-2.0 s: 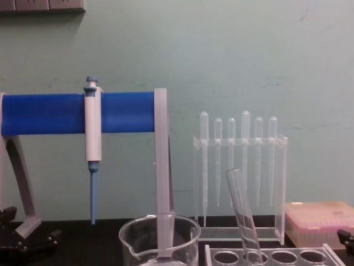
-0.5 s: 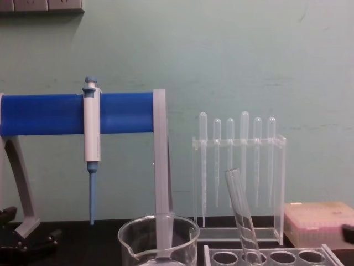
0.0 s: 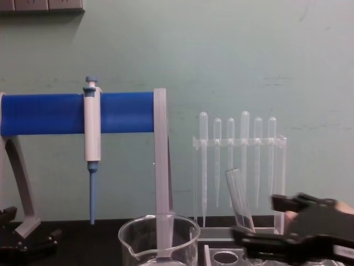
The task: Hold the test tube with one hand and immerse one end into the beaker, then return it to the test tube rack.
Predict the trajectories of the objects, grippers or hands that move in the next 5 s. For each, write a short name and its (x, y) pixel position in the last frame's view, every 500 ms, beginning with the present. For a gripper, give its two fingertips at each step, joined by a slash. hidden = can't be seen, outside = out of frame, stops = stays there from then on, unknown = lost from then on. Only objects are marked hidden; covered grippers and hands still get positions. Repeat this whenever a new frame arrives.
glass test tube: (249, 240) (249, 240) (249, 240) (252, 216) (254, 185) (257, 161) stops
right gripper: (235, 235)/(275, 202) (205, 218)/(241, 195) (221, 218)/(240, 206) (228, 190)/(244, 182) (233, 155)/(249, 149) (236, 127)/(253, 123) stops

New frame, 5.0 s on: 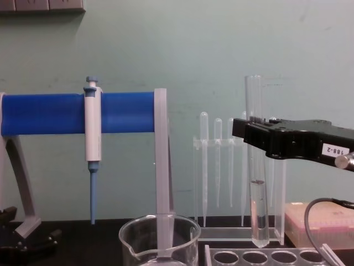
glass test tube: (257, 161) (257, 161) (257, 161) (257, 161) (257, 161) (257, 161) (253, 156) (250, 150) (194, 140) (169, 195) (164, 220)
right gripper: (236, 127)/(253, 124) (236, 127)/(253, 124) (236, 127)/(253, 124) (236, 127)/(253, 124) (236, 127)/(253, 124) (236, 127)/(253, 124) (233, 122)/(250, 119) (230, 117)/(247, 114) (175, 106)/(192, 104) (150, 164)/(167, 160) (144, 194)/(160, 188)

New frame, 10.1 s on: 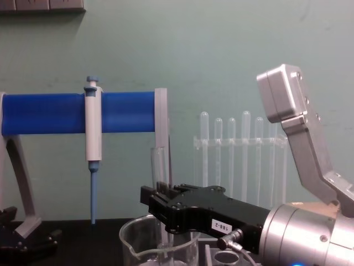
glass test tube: (164, 221) (164, 221) (164, 221) (164, 221) (164, 221) (164, 221) (186, 195) (223, 151) (259, 129) (277, 179) (256, 197)
right gripper: (144, 194)/(159, 188) (144, 194)/(159, 188) (144, 194)/(159, 188) (144, 194)/(159, 188) (144, 194)/(159, 188) (144, 194)/(159, 188) (166, 166)/(182, 161) (202, 119)/(219, 116) (238, 94)/(255, 91) (256, 144)/(273, 140) (235, 164)/(251, 159)

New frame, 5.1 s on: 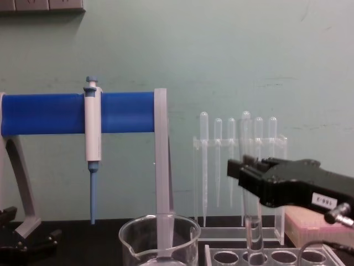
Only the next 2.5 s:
glass test tube: (252, 200) (247, 228) (247, 233) (247, 238) (247, 242) (247, 242)
right gripper: (231, 168)/(246, 162) (223, 204)/(237, 196) outside outside outside (349, 231)/(353, 216)

